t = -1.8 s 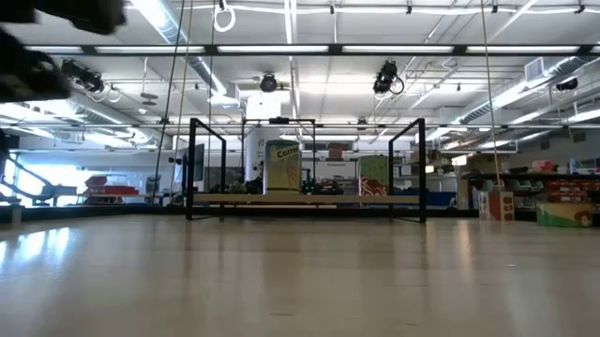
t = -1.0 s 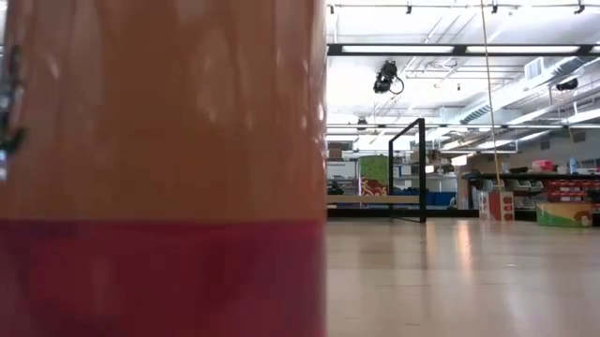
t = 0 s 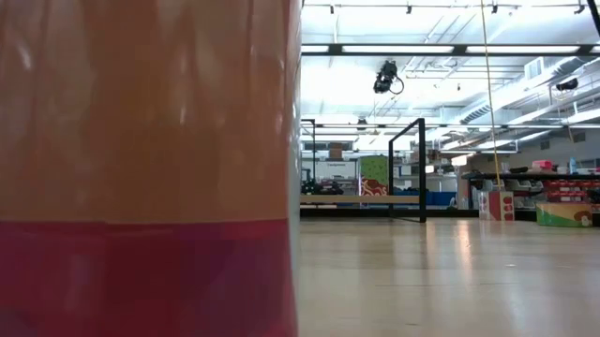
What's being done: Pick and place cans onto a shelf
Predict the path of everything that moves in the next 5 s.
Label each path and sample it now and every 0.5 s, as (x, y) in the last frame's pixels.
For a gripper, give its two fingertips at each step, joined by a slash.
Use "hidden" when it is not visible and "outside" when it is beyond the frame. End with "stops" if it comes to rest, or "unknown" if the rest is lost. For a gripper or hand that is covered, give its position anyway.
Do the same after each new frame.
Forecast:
orange and red fruit can: (142, 167) (139, 167) (249, 151) (358, 136) (373, 158) (372, 171) (377, 172) (378, 172) stops
robot's left gripper: outside outside outside (216, 17)/(217, 11) (251, 6)/(256, 1) (257, 15)/(262, 12) (255, 22)/(260, 20) (253, 13)/(258, 10) (254, 9)/(258, 6) (251, 2)/outside outside
robot's right gripper: outside/(140, 39) outside/(149, 119) (284, 43)/(287, 83) (362, 117)/(368, 117) (366, 160)/(373, 157) (364, 158)/(372, 156) (375, 142)/(381, 140) (342, 143)/(348, 139) (353, 158)/(358, 150) (345, 144)/(352, 137) (276, 93)/(289, 102)

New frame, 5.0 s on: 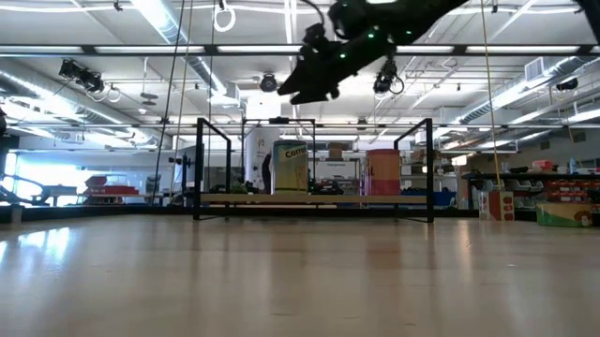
carrots can: (290, 167) (290, 167) (303, 167) (326, 167) (335, 168) (335, 168) (335, 168) (335, 168) (335, 168) (341, 168) (343, 168)
green vegetable can: hidden hidden hidden (319, 171) (319, 171) (319, 171) (320, 171) (331, 171) (331, 171) hidden hidden
robot's right gripper: (276, 93)/(289, 102) (282, 144)/(291, 149) (303, 148)/(308, 153) (327, 150)/(329, 152) (304, 133)/(318, 143) (312, 144)/(316, 145) (314, 152)/(314, 153) (331, 155)/(331, 155) (323, 136)/(324, 136) (342, 146)/(342, 146) (342, 143)/(342, 143)

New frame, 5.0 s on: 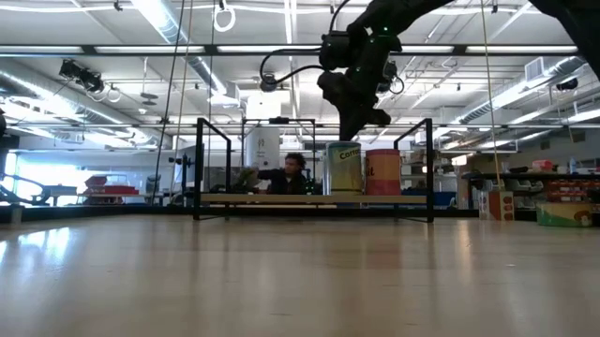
robot's right gripper: (342, 143)/(342, 143) (339, 141)/(339, 141) (329, 144)/(329, 144) (335, 144)/(335, 144) (331, 99)/(331, 99) (348, 43)/(351, 47) (358, 48)/(379, 60) (403, 74)/(440, 74) (444, 113)/(489, 113) (488, 155)/(533, 156) (479, 175)/(513, 181)

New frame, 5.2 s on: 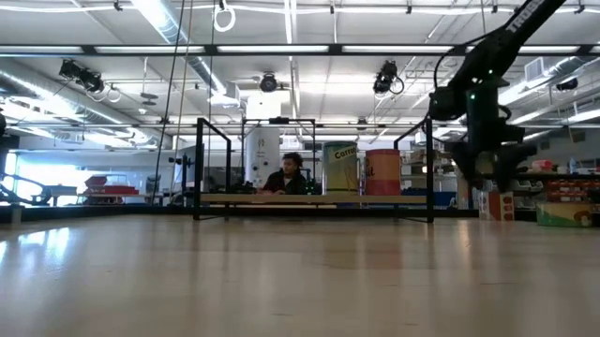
small diced tomatoes can: (496, 206) (496, 206) (491, 196) (409, 152) (307, 100) (288, 166) (297, 181) stops
robot's right gripper: (473, 186)/(503, 194) (482, 201)/(512, 207) (491, 206)/(514, 209) (403, 108)/(425, 115) (294, 97)/(310, 106) (275, 164)/(288, 167) (287, 177)/(300, 175) (299, 130)/(316, 132) (330, 142)/(331, 142) (329, 154)/(329, 154) (331, 154)/(331, 154)

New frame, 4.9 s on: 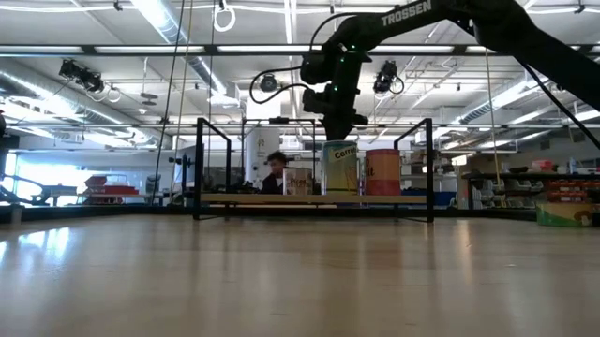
robot's right gripper: (331, 154)/(331, 154) (329, 119)/(330, 119) (336, 129)/(336, 129) (339, 148)/(339, 148) (331, 129)/(331, 130) (339, 142)/(339, 142) (336, 143)/(336, 143) (344, 145)/(344, 145) (334, 149)/(334, 149) (337, 145)/(337, 145) (331, 147)/(332, 147)

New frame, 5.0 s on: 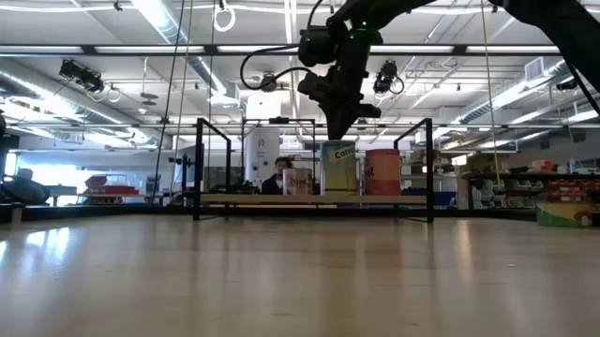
robot's left gripper: outside outside outside outside outside outside (47, 71)/(61, 43) outside outside outside (2, 141)/outside
robot's right gripper: (331, 147)/(332, 147) (345, 56)/(346, 56) (462, 30)/(466, 36) (481, 22)/(472, 48) outside/(442, 23) (395, 26)/(404, 40) (387, 23)/(391, 37) (403, 34)/(402, 50) (402, 34)/(404, 51) (399, 36)/(402, 52) (398, 40)/(401, 55)

